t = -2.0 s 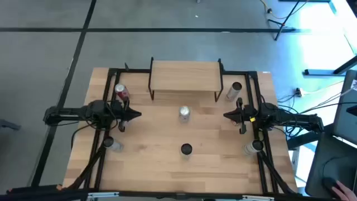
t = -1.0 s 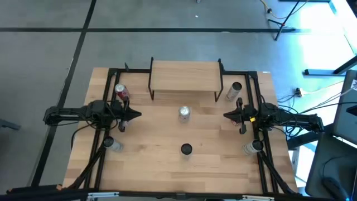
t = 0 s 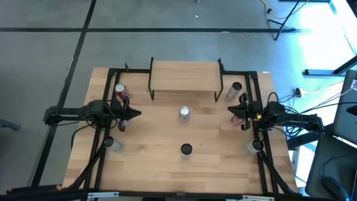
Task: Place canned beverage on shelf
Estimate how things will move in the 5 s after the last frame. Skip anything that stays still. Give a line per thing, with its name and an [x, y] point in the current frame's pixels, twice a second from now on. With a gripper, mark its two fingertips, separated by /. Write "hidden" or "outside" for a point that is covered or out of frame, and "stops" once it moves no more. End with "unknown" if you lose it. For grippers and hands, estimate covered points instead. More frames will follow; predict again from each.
silver Diet Coke can: [184, 114] [184, 114] [184, 114] [184, 114] [184, 114] [184, 114] [184, 114] [185, 114] [191, 105] [204, 81] [214, 66]
robot's left gripper: [141, 112]/[141, 113] [137, 103]/[137, 103] [138, 100]/[138, 101] stops
robot's right gripper: [228, 108]/[228, 108] [226, 99]/[226, 98] [209, 98]/[209, 97] [192, 108]/[194, 101] [186, 112]/[190, 99] [183, 117]/[186, 104] [182, 119]/[184, 106] [181, 117]/[182, 108] [185, 112]/[187, 101] [199, 80]/[204, 70] [210, 65]/[216, 59]

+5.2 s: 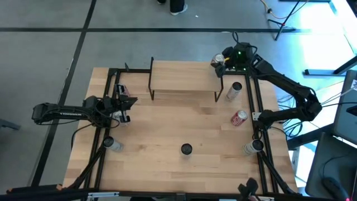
robot's left gripper: [138, 98]/[138, 99] [138, 98]/[138, 98] [138, 98]/[138, 98] [138, 98]/[138, 98] [146, 100]/[146, 100] [157, 98]/[158, 98] [150, 94]/[153, 104] [125, 100]/[132, 107] [114, 109]/[123, 114] [113, 113]/[122, 118] [118, 114]/[127, 120]
robot's right gripper: [212, 64]/[218, 58] [211, 64]/[218, 59] [210, 64]/[218, 58] [213, 60]/[221, 52] [199, 95]/[201, 83] [195, 118]/[193, 104] stops

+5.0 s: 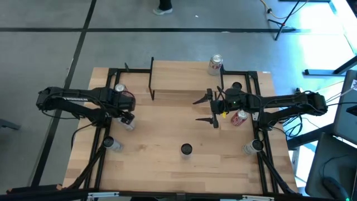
silver Diet Coke can: [126, 123] [128, 123] [130, 124] [131, 125] [129, 126] [132, 123] [132, 121] [133, 119] [144, 118] [157, 116] [168, 116]
robot's left gripper: [118, 114]/[127, 120] [127, 117]/[134, 123] [132, 112]/[139, 118] [122, 115]/[131, 120] [122, 122]/[131, 126] [128, 119]/[136, 124] [130, 118]/[138, 123] [129, 117]/[139, 124] [133, 115]/[142, 122] [145, 116]/[150, 122] [174, 115]/[175, 126]

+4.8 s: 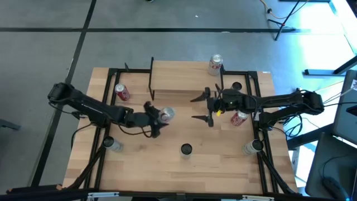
silver Diet Coke can: [166, 116] [172, 116] [178, 117] [178, 114] [180, 113] [195, 95] [210, 81] [216, 76] stops
robot's left gripper: [166, 113]/[169, 123] [181, 116]/[182, 128] [182, 111]/[184, 123] [183, 109]/[184, 120] [183, 109]/[184, 121] [180, 108]/[183, 122] stops
robot's right gripper: [191, 116]/[190, 102] [187, 122]/[184, 108] [183, 123]/[179, 109] [175, 122]/[172, 108] [176, 120]/[174, 109] [189, 101]/[189, 90] [209, 80]/[211, 71] [213, 76]/[216, 68] [209, 76]/[212, 68] [209, 77]/[213, 66] [219, 73]/[223, 63]

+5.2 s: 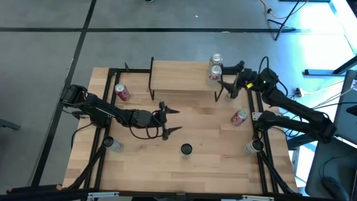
white can with black top: [186, 151] [186, 151] [186, 151] [186, 151] [186, 151] [187, 148] [192, 125] [198, 103] [199, 75] [199, 63] [201, 67]
robot's left gripper: [181, 114]/[182, 127] [179, 129]/[181, 144] [187, 142]/[192, 157] [187, 142]/[193, 156] [186, 141]/[193, 154] [188, 142]/[193, 153] [198, 142]/[200, 151] [206, 104]/[207, 114] [204, 66]/[206, 74] [203, 55]/[204, 62] [205, 59]/[207, 67]
robot's right gripper: [218, 80]/[221, 68] [216, 123]/[210, 109] [222, 149]/[214, 136] [224, 161]/[215, 148] [222, 163]/[213, 150] [222, 163]/[213, 150] [219, 160]/[212, 146] [214, 152]/[210, 138] [208, 140]/[206, 125] [204, 128]/[204, 114] [204, 126]/[204, 113]

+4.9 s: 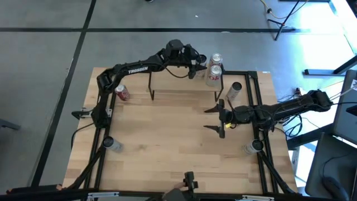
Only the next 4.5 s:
robot's left gripper: [205, 59]/[206, 66] [206, 60]/[208, 69] [208, 57]/[210, 67] [207, 53]/[209, 63] [187, 65]/[189, 75] [167, 86]/[168, 97] stops
robot's right gripper: [204, 126]/[204, 113] [204, 126]/[204, 113] [204, 126]/[204, 113] [204, 126]/[204, 113] [206, 117]/[209, 105] [221, 101]/[230, 94] [233, 89]/[245, 85] [232, 87]/[243, 83] stops

